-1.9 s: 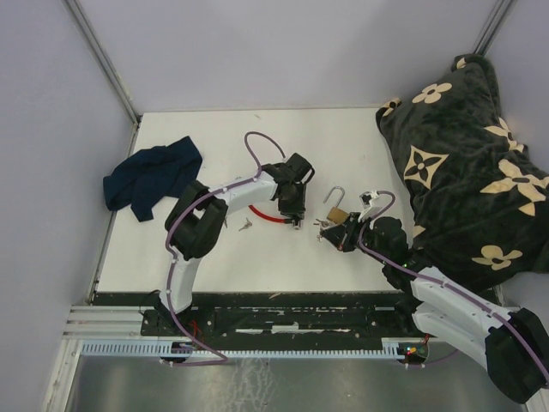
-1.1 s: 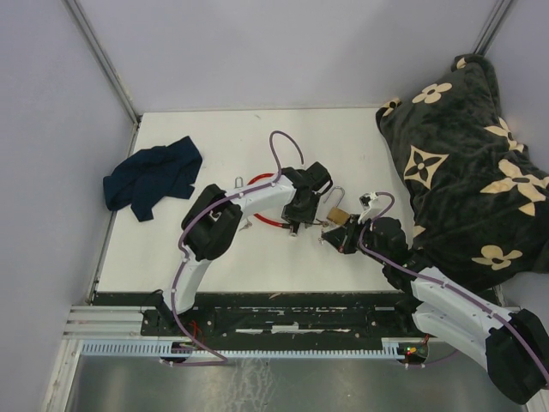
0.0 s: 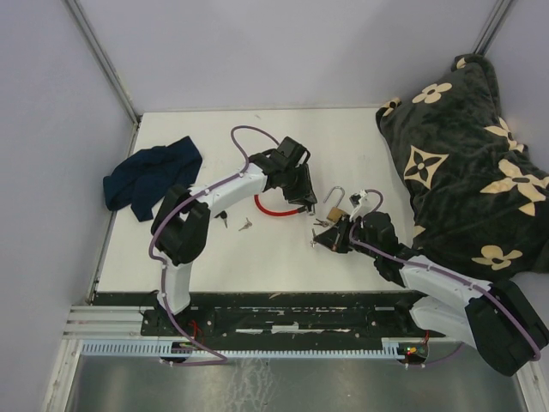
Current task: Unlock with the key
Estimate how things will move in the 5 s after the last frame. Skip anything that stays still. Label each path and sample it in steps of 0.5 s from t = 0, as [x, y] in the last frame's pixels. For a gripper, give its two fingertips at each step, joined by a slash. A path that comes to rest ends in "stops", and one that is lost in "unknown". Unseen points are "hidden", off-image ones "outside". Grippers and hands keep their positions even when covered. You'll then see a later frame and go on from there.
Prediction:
silver cable-lock keys: [313, 239] [312, 233] [312, 230] [311, 229] [309, 230] [310, 229] [311, 229] [310, 228] [310, 226] [312, 223] [313, 219]
robot's right gripper: [316, 238]/[316, 238] [315, 230]/[315, 230] [315, 228]/[315, 228] [314, 228]/[314, 228] [312, 228]/[312, 228] [313, 227]/[313, 227] [314, 227]/[314, 227] [313, 225]/[313, 225] [313, 226]/[313, 226] [316, 219]/[316, 219] [317, 215]/[317, 215]

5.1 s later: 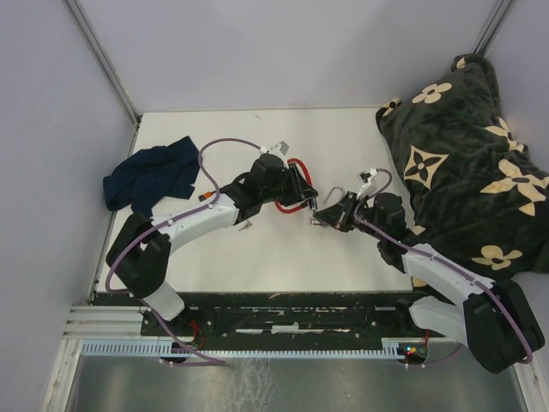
red cable lock: [293, 185] [299, 166] [291, 167] [290, 167] [281, 176] [278, 184] [277, 191] [276, 192] [275, 192] [276, 191] [278, 188]
silver cable-lock keys: [313, 218] [309, 206] [305, 208] [304, 207] [310, 208] [310, 205] [308, 205] [306, 204] [306, 203] [308, 202] [312, 197]
robot's left gripper: [313, 196]/[318, 194] [312, 179]/[315, 177] [303, 180]/[305, 179] [302, 178]/[303, 176] [298, 183]/[300, 181] [296, 187]/[298, 184] [292, 186]/[295, 182] [292, 186]/[296, 182] [292, 187]/[295, 183] [293, 188]/[296, 183] [294, 179]/[297, 174]
robot's right gripper: [316, 213]/[316, 213] [315, 198]/[315, 198] [309, 199]/[309, 199] [307, 197]/[307, 197] [310, 196]/[311, 197] [316, 196]/[323, 194] [314, 217]/[323, 201] [302, 214]/[308, 201] [305, 202]/[307, 199] [304, 205]/[309, 199] [311, 211]/[321, 199]

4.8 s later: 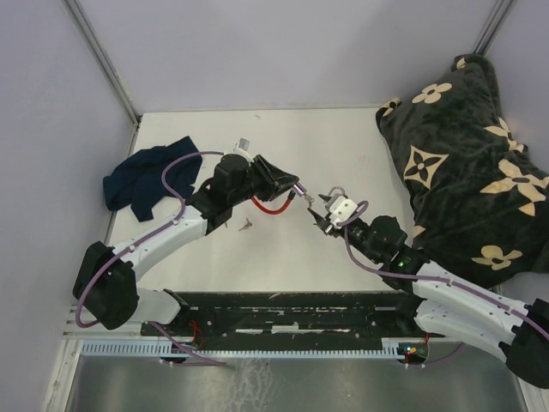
red cable lock: [276, 190] [280, 186] [284, 183] [287, 184] [289, 200] [302, 203] [318, 200] [328, 198] stops
silver cable-lock keys: [310, 201] [315, 192] [320, 184] [322, 181] [327, 183] [344, 197] [359, 213] hidden [401, 221] stops
robot's left gripper: [293, 182]/[297, 178] [295, 174]/[298, 168] [301, 170]/[304, 165] [304, 161]/[306, 156] [309, 166]/[312, 161] [330, 177]/[335, 173] [358, 193]/[364, 193] [357, 190]/[375, 194] [298, 184]/[318, 185] [232, 191]/[253, 189] [230, 185]/[246, 183]
robot's right gripper: [308, 207]/[318, 195] [302, 211]/[314, 200] [295, 195]/[309, 186] [297, 194]/[298, 193] [299, 222]/[309, 215] [325, 222]/[343, 215] [345, 225]/[365, 220] [344, 228]/[366, 223] [336, 232]/[359, 225] [333, 233]/[356, 226] [330, 235]/[352, 227]

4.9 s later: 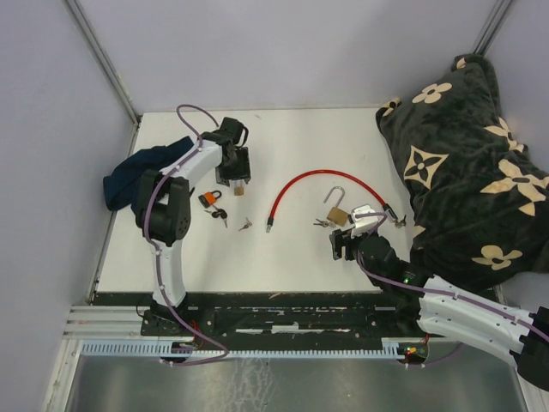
small brass padlock: [238, 186] [240, 192] [244, 200] [250, 206] hidden hidden hidden hidden hidden hidden hidden
small silver keys: [246, 225] [246, 225] [246, 225] [247, 226] [250, 228] [254, 229] [258, 226] [272, 219] [281, 220] [283, 219] [285, 217]
robot's left gripper: [230, 185]/[246, 183] [233, 193]/[241, 193] [243, 210]/[254, 210] [243, 220]/[260, 218] [252, 231]/[263, 230] [249, 227]/[256, 226] [252, 227]/[252, 227] [270, 213]/[270, 213] [278, 218]/[278, 218] [280, 217]/[280, 217] [282, 215]/[282, 215]
robot's right gripper: [330, 235]/[352, 227] [329, 237]/[351, 229] [327, 237]/[348, 229] [325, 239]/[347, 230] [324, 242]/[345, 232] [322, 243]/[344, 233] [319, 241]/[340, 231] [304, 236]/[324, 225] [296, 238]/[310, 222] [291, 226]/[298, 218] [286, 225]/[291, 220]

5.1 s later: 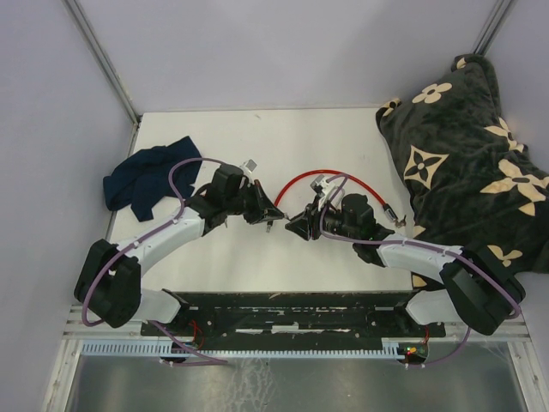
small silver keys: [285, 216] [286, 216] [286, 218] [286, 218] [287, 218] [288, 218] [292, 221] [294, 223] [287, 222] hidden [287, 221]
robot's left gripper: [283, 215]/[283, 215] [284, 216]/[284, 216] [284, 216]/[284, 216] [284, 217]/[284, 217] [287, 217]/[287, 217] [282, 217]/[288, 215] [275, 208]/[289, 204] [281, 224]/[290, 208] [289, 227]/[295, 209] [291, 218]/[292, 214] [287, 213]/[289, 211]

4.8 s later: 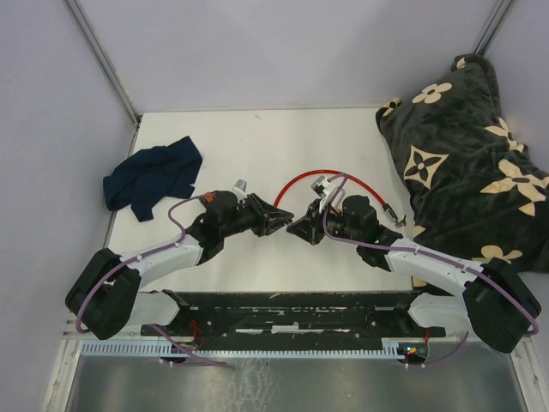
small silver keys: [289, 223] [282, 215] [281, 212] [283, 212] [285, 213] [286, 214] [293, 225] [300, 239] [294, 237] [289, 233] [287, 233]
robot's left gripper: [290, 217]/[291, 213] [283, 203]/[285, 202] [283, 202]/[285, 201] [286, 204]/[288, 203] [288, 203]/[292, 201] [291, 205]/[293, 202] [279, 211]/[284, 203] [275, 225]/[282, 214] [278, 232]/[286, 218] [286, 235]/[292, 219] [288, 233]/[291, 224]
robot's right gripper: [288, 228]/[288, 228] [293, 230]/[300, 222] [281, 218]/[289, 208] [279, 217]/[285, 210] [280, 217]/[280, 217] [281, 219]/[281, 219] [285, 217]/[285, 217] [303, 241]/[303, 241] [298, 236]/[298, 236] [292, 233]/[292, 233] [286, 237]/[286, 237]

